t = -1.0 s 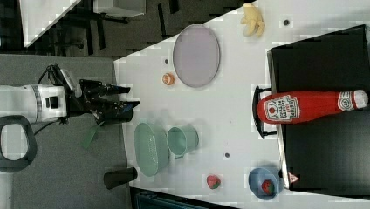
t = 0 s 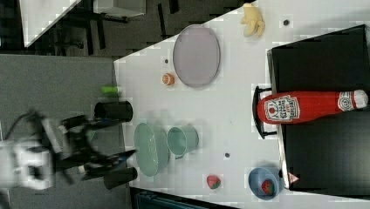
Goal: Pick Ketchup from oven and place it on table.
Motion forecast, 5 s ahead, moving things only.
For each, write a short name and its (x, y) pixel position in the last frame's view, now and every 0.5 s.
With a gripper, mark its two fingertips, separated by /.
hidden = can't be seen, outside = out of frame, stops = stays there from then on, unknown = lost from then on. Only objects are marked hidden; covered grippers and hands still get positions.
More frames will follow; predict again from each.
red plush ketchup bottle: (305, 105) (306, 105) (306, 105) (309, 108) (288, 100) (251, 90) (173, 85) (143, 87) (174, 98) (205, 108) (223, 114)
black robot gripper: (125, 120)/(136, 151) (194, 107)/(202, 143) (262, 94)/(268, 135) (286, 99)/(289, 125) (268, 91)/(272, 117) (234, 80)/(240, 110) (161, 82)/(175, 103) (131, 87)/(148, 105) (156, 97)/(171, 115) (181, 107)/(193, 126) (177, 109)/(187, 130)

